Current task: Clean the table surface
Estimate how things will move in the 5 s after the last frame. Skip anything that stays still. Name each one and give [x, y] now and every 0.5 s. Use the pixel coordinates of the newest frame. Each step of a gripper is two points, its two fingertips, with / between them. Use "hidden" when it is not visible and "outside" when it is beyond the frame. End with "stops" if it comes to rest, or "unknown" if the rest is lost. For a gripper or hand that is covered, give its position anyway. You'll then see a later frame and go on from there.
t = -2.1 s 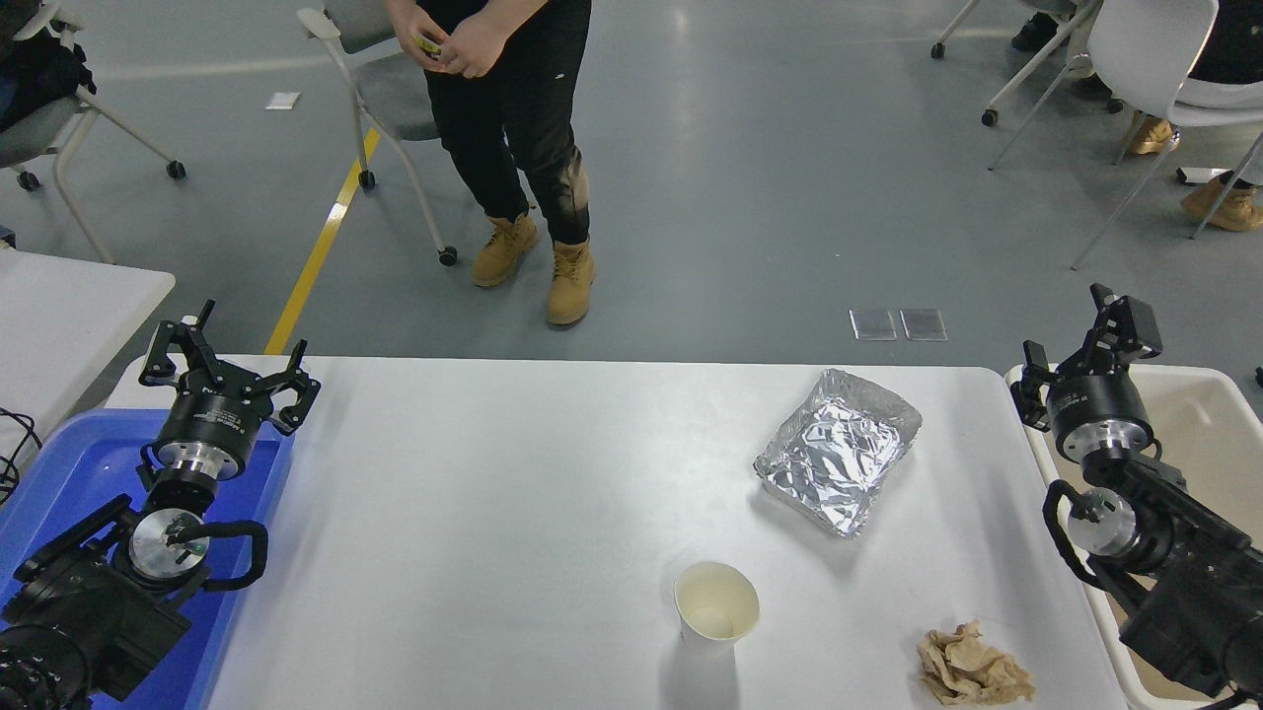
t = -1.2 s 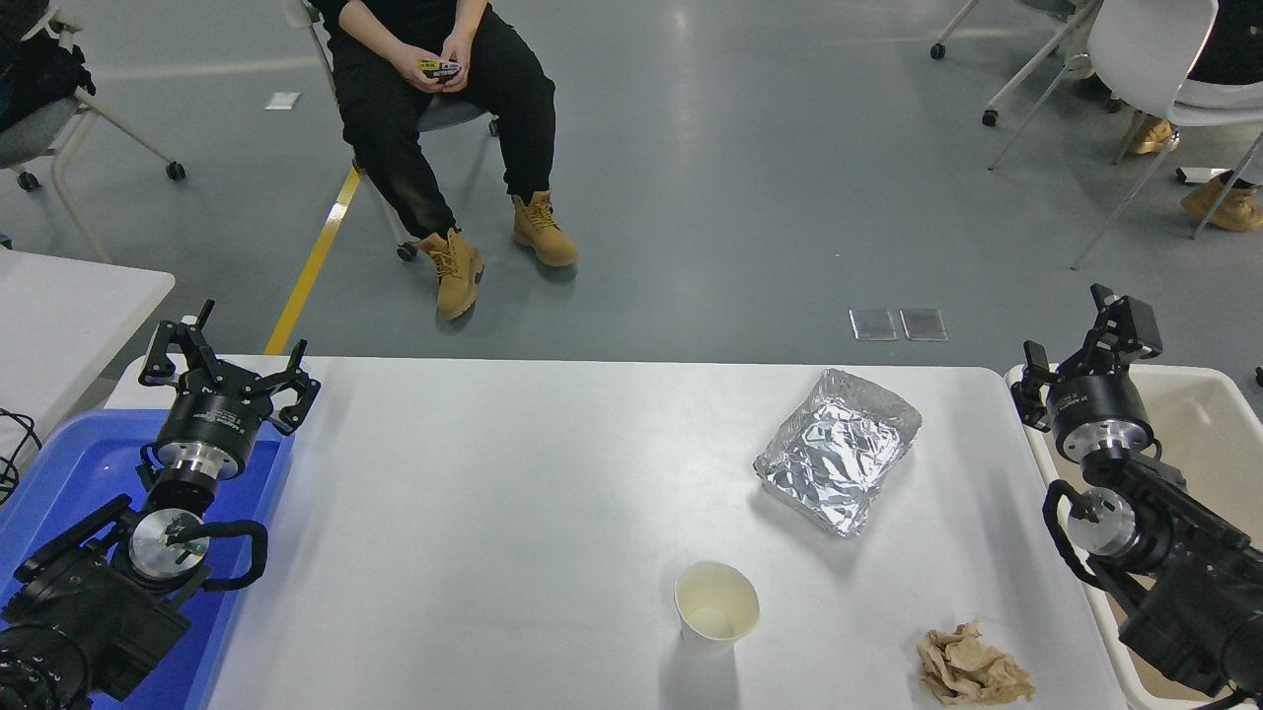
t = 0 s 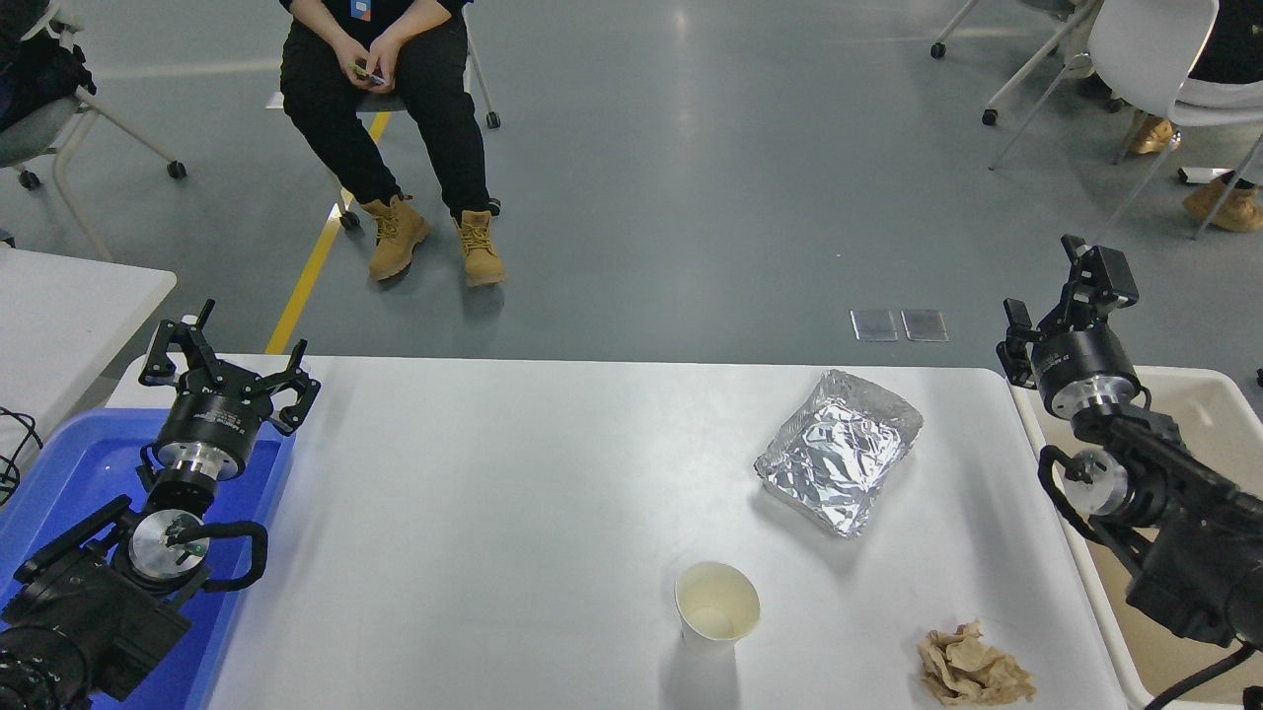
robot's right gripper: [1073, 228]/[1019, 286] [998, 142]/[981, 210] [853, 128]/[883, 178] [717, 231]/[776, 230] [692, 345]/[747, 304] [735, 465]/[781, 410] [711, 557]/[753, 502] [678, 588]/[722, 536] [700, 596]/[745, 549] [714, 610]/[753, 568] [717, 603]/[731, 585]

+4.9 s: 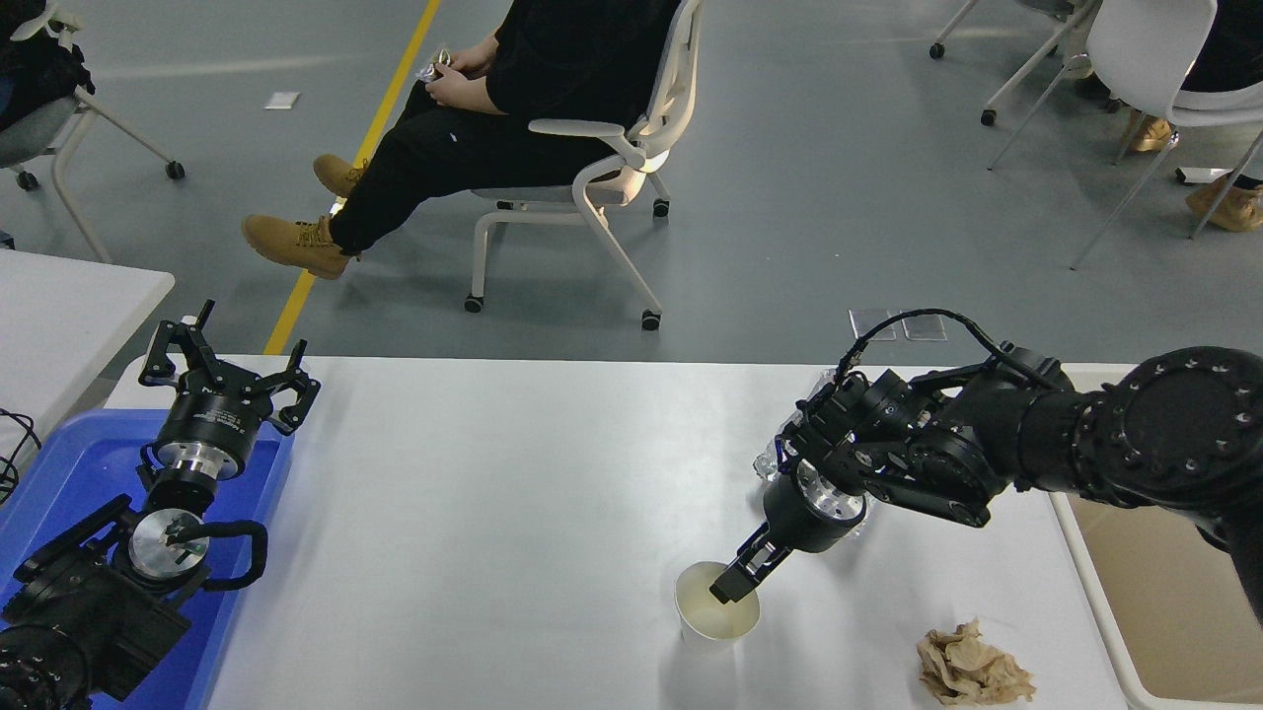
white paper cup: [716, 609] [726, 607] [719, 597] [681, 534] [617, 413] [605, 298] [733, 165] [977, 151] [1152, 213] [1246, 322] hidden
robot's right gripper: [716, 605]/[735, 581] [725, 599]/[726, 598] [726, 598]/[726, 598] [695, 552]/[695, 552] [629, 422]/[629, 422] [601, 290]/[601, 290] [755, 146]/[755, 146] [972, 152]/[972, 152] [1163, 220]/[1163, 220] outside outside

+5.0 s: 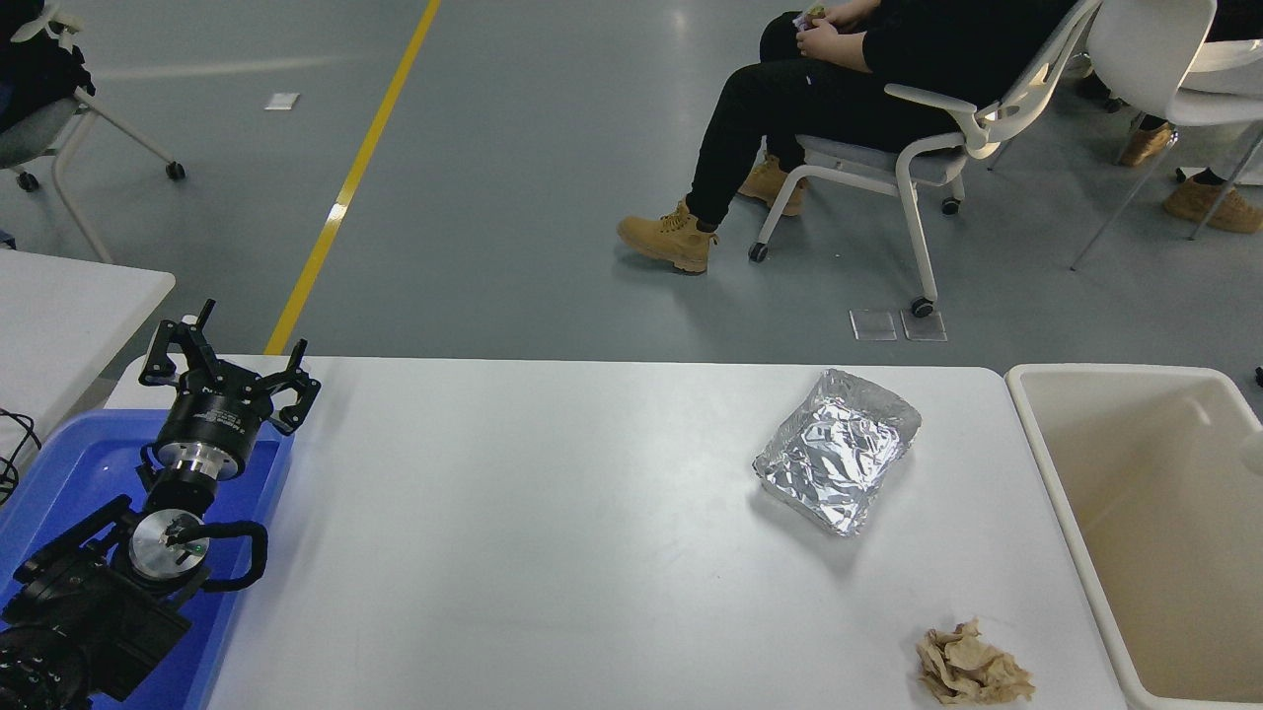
white paper cup: hidden [1241, 485] [1152, 495] [1137, 527] hidden hidden hidden hidden hidden hidden hidden
robot's right gripper: outside outside [1172, 501]/[1172, 501] [1145, 497]/[1203, 519] [1152, 470]/[1236, 509] [1201, 325]/outside [1233, 195]/outside [1261, 115]/outside [1196, 20]/[1134, 112] [1114, 51]/[1034, 128] [1077, 192]/[1003, 250]

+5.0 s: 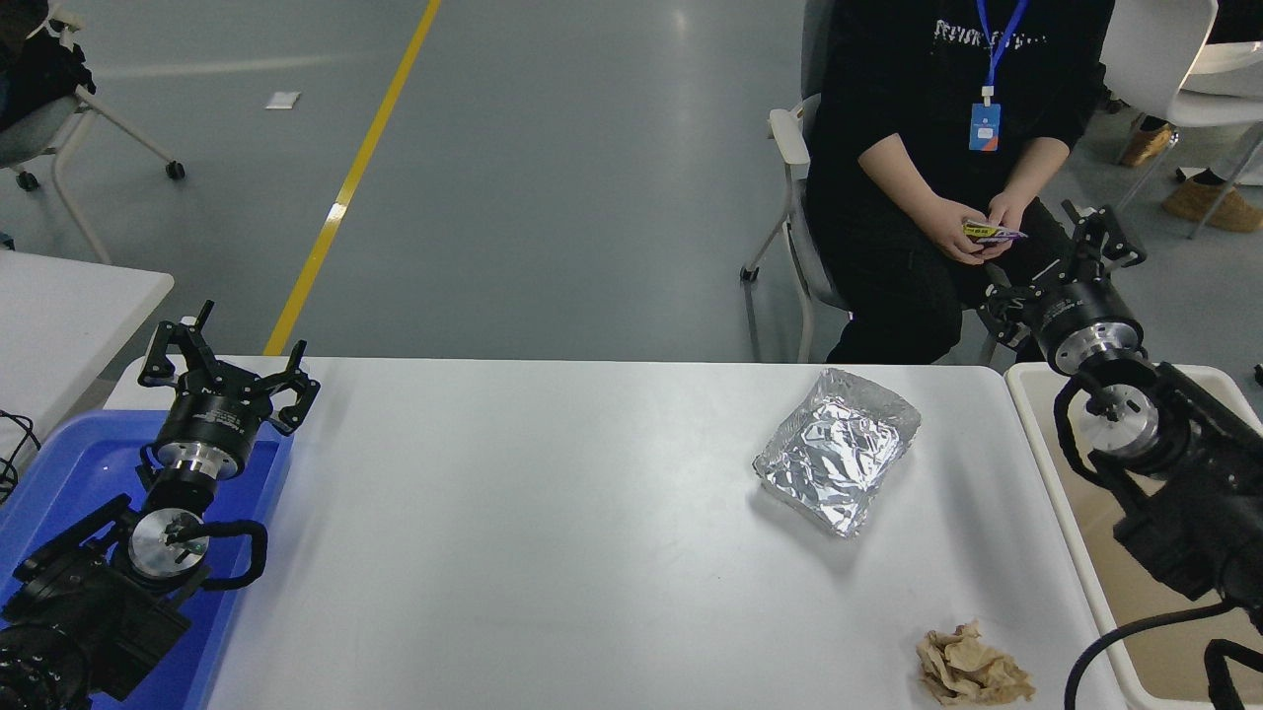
robot's right gripper: [1077, 189]/[1004, 248] [1070, 234]/[1000, 288] [1076, 179]/[1020, 246] [981, 168]/[998, 232] [931, 262]/[990, 281] [837, 334]/[898, 325] [812, 378]/[868, 350] [859, 439]/[917, 405] [869, 413]/[933, 422] [911, 433]/[967, 483] [871, 443]/[920, 498]

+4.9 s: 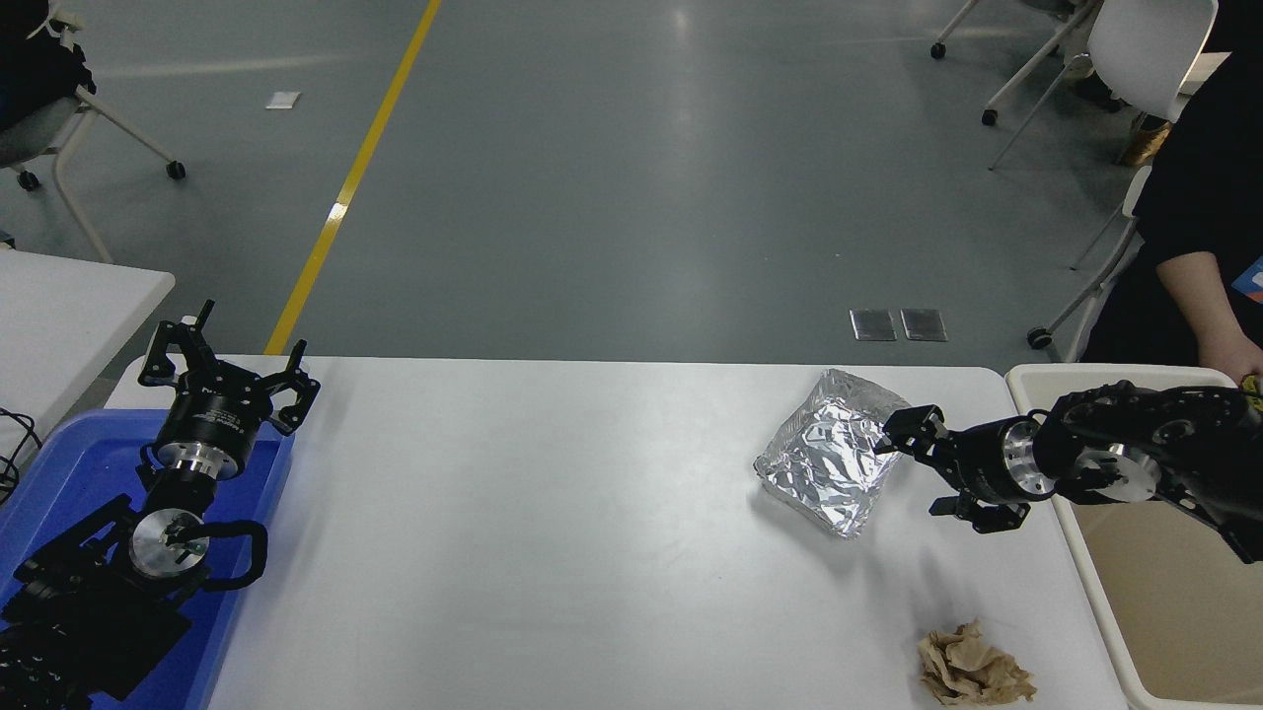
aluminum foil tray: [839, 452] [839, 452] [839, 452] [839, 452] [839, 452] [840, 455] [841, 437] [857, 352] [907, 230] [1053, 184] [1198, 248]
robot's right gripper: [878, 445]/[927, 501] [856, 439]/[907, 488] [840, 444]/[890, 484] [845, 455]/[890, 484] [854, 473]/[875, 484] [866, 483]/[866, 483] [867, 475]/[867, 475] [881, 380]/[881, 380] [904, 268]/[904, 268] [1045, 201]/[1045, 201] [1246, 269]/[1246, 269]

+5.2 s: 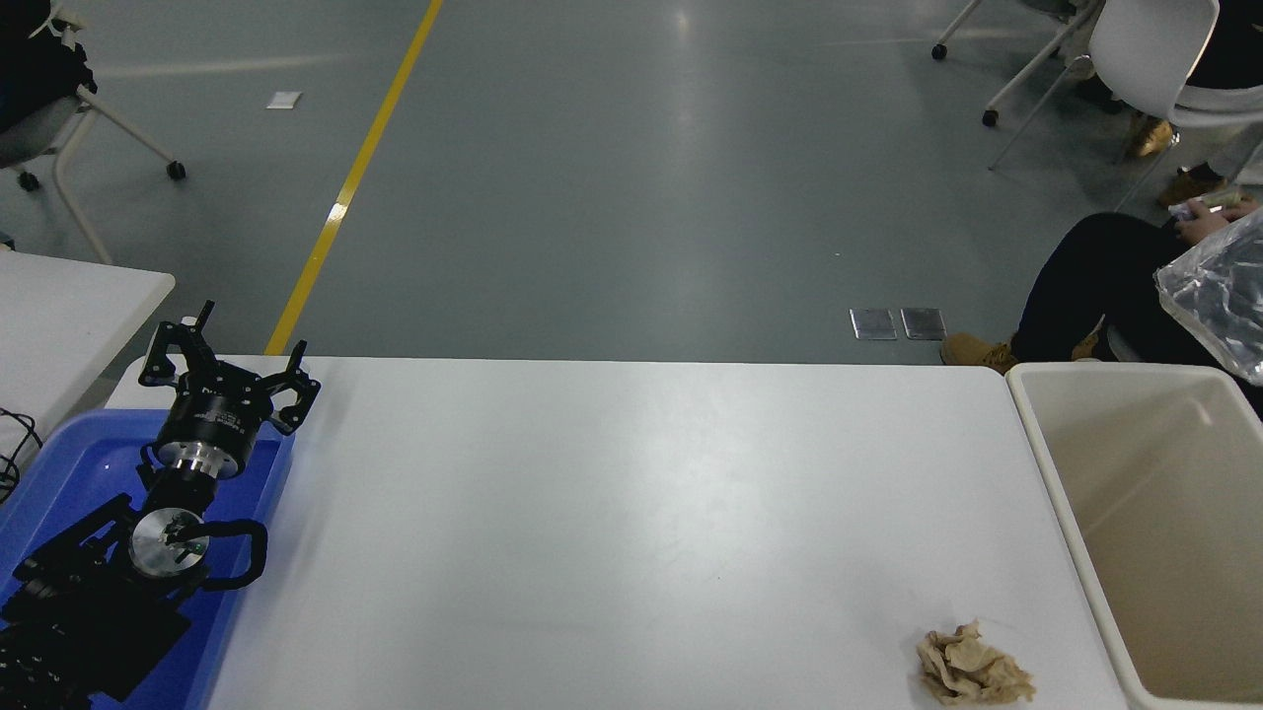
aluminum foil tray: [1241, 296] [1253, 409] [1246, 488] [1203, 508] [1111, 566] hidden hidden hidden hidden hidden hidden
robot's right gripper: outside outside outside [1258, 543]/[1258, 543] [1229, 506]/outside [1241, 447]/outside outside [1246, 67]/[1181, 155] [1168, 46]/[1079, 123] [1108, 149]/[1017, 201] [1090, 221]/[1005, 268]

